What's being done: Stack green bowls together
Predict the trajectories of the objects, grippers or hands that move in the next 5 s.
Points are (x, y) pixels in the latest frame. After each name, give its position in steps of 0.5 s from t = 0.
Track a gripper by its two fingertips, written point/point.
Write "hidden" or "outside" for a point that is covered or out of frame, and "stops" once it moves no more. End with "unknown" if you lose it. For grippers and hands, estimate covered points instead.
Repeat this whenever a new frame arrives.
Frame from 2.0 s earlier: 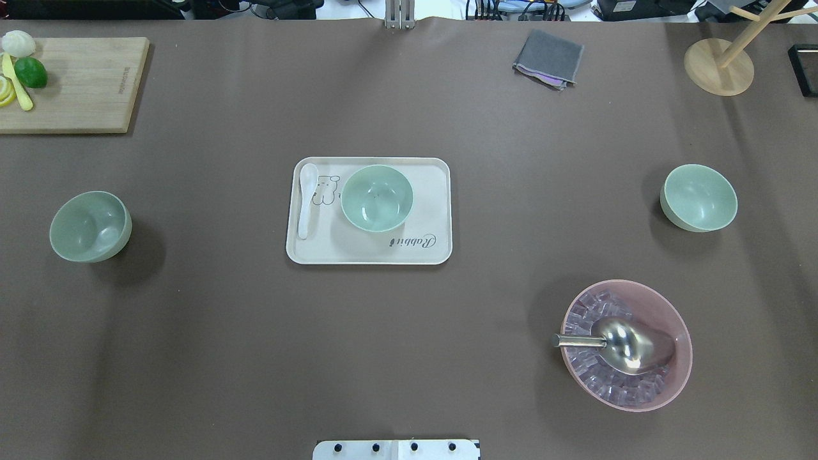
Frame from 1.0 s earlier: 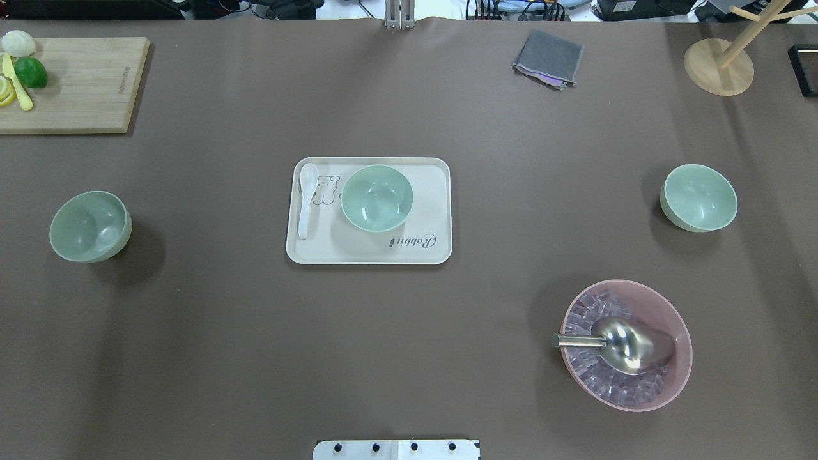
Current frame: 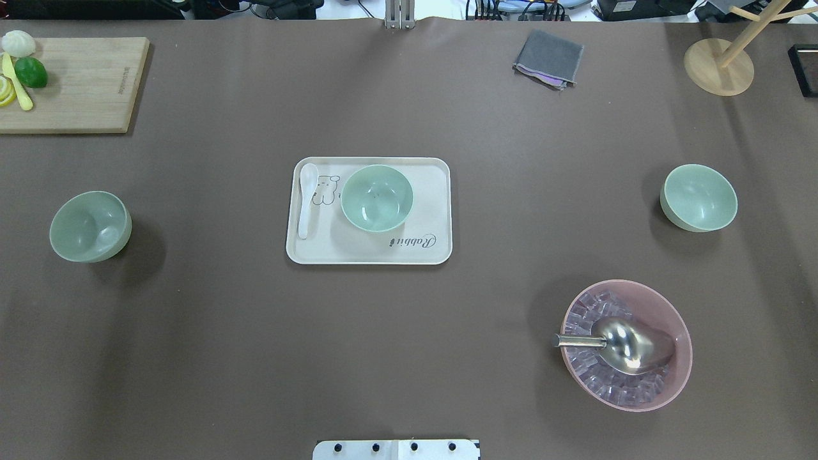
green bowl: (699, 198) (699, 198) (699, 198) (699, 198) (699, 198) (699, 198) (699, 198) (684, 182) (616, 152) (523, 149) (466, 158)
green bowl: (91, 226) (91, 226) (91, 226) (91, 226) (91, 226) (91, 226) (91, 226) (91, 226) (91, 226) (98, 223) (131, 210)
robot's left gripper: outside outside outside outside outside/(20, 200) outside/(28, 196) outside/(31, 192) (3, 187)/(47, 187) (37, 219)/(78, 224) (54, 234)/(79, 238) (78, 229)/(80, 230)
robot's right gripper: outside outside outside outside (767, 180)/(806, 175) (716, 181)/(752, 176) (716, 190)/(741, 187) (718, 186)/(720, 186) (651, 150)/(653, 150) (556, 160)/(558, 161) (504, 176)/(506, 176)

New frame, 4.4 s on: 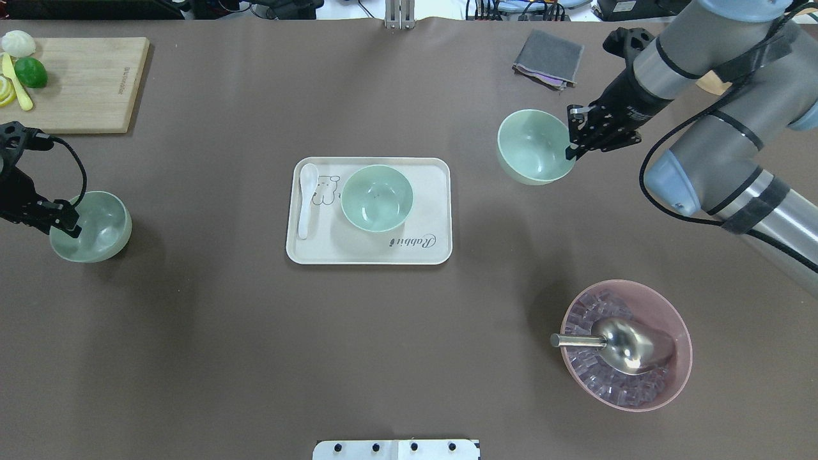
green bowl: (536, 147) (479, 156) (423, 164) (376, 171) (374, 177) (379, 192) stops
green bowl: (91, 226) (123, 213) (156, 200) (184, 189) (195, 186) (241, 176) (306, 172) (353, 172) (373, 185) (381, 192) (381, 192)
robot's left gripper: (50, 232)/(82, 236) (71, 234)/(73, 234) (117, 207)/(119, 207) (154, 201)/(156, 201) (160, 200)/(162, 200) (197, 192)/(199, 191) (279, 193)/(281, 193) (318, 197)/(320, 196) (328, 198)/(330, 197) (322, 197)/(346, 189) (254, 180)/(298, 169)
robot's right gripper: (571, 156)/(573, 157) (519, 172)/(521, 172) (453, 190)/(455, 191) (411, 186)/(413, 187) (402, 188)/(408, 191) (408, 168)/(442, 185) (496, 138)/(539, 159) (584, 132)/(625, 148) (612, 139)/(653, 153) (619, 143)/(660, 155) (652, 136)/(692, 146)

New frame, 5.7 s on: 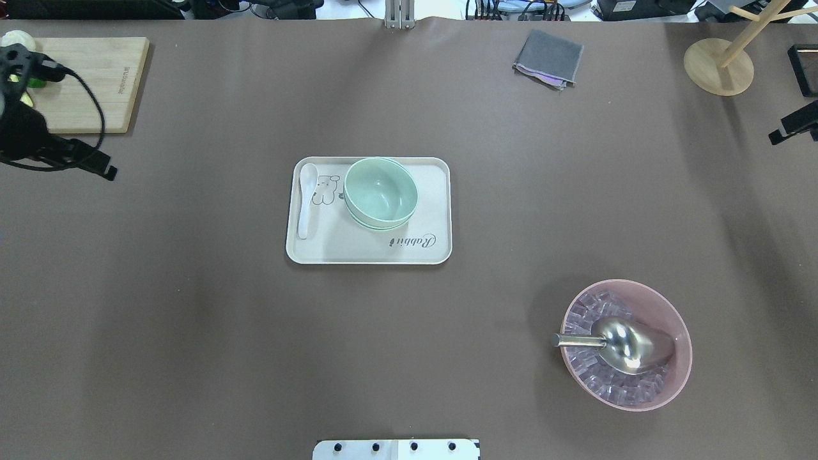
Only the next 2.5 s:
robot's left gripper: (68, 171)/(113, 182) outside outside outside outside outside
robot's right gripper: (775, 140)/(813, 137) outside outside outside outside outside

